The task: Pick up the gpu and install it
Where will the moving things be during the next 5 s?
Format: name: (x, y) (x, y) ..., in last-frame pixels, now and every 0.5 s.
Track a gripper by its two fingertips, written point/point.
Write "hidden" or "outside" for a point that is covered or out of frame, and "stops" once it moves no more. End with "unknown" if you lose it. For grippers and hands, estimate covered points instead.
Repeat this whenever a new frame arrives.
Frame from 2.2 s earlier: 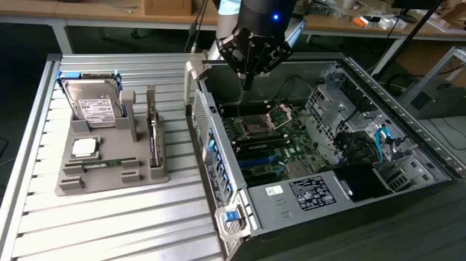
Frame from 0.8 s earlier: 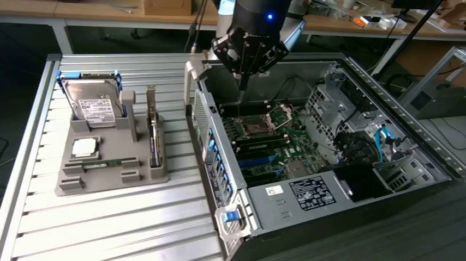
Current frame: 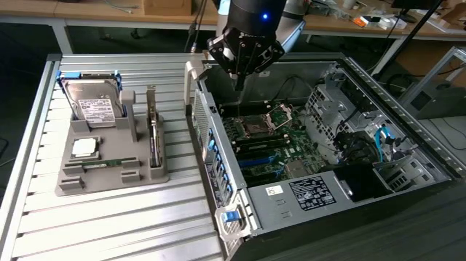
gripper: (237, 86)/(237, 86) (235, 87)/(234, 87) (232, 87)/(232, 87) (230, 87)/(229, 87) (227, 87)/(227, 87) (225, 87)/(225, 87) (223, 87)/(223, 87) (222, 87)/(222, 87) (220, 88)/(220, 88) stops

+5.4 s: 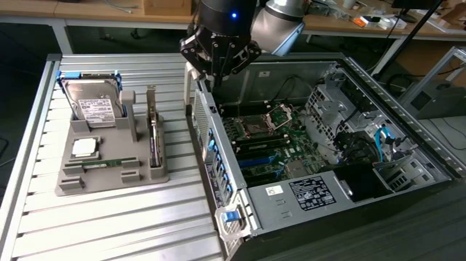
gripper: (215, 88)/(215, 88) (212, 88)/(212, 88) (209, 88)/(209, 88) (206, 89)/(206, 89) (203, 89)/(203, 89) (200, 89)/(200, 89) (197, 89)/(197, 89) (194, 89)/(194, 89) (191, 90)/(191, 90) (187, 90)/(187, 90) (184, 90)/(184, 90)

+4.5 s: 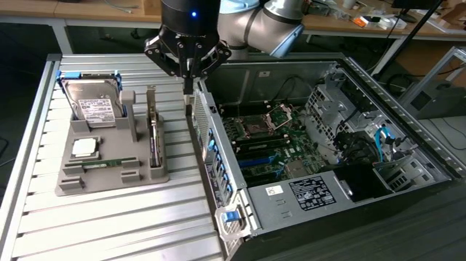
gripper: (187, 90)/(187, 90) (184, 90)/(184, 90) (182, 90)/(182, 90) (181, 90)/(181, 90) (179, 90)/(179, 90) (175, 91)/(175, 91) (171, 91)/(171, 91) (167, 91)/(167, 91) stops

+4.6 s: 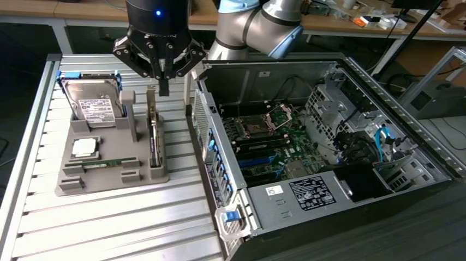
gripper: (164, 91)/(164, 91) (164, 91)/(164, 91) (164, 91)/(164, 91) (172, 91)/(156, 91) (176, 91)/(152, 91) (175, 91)/(152, 91) (175, 92)/(151, 92) (174, 92)/(150, 93) stops

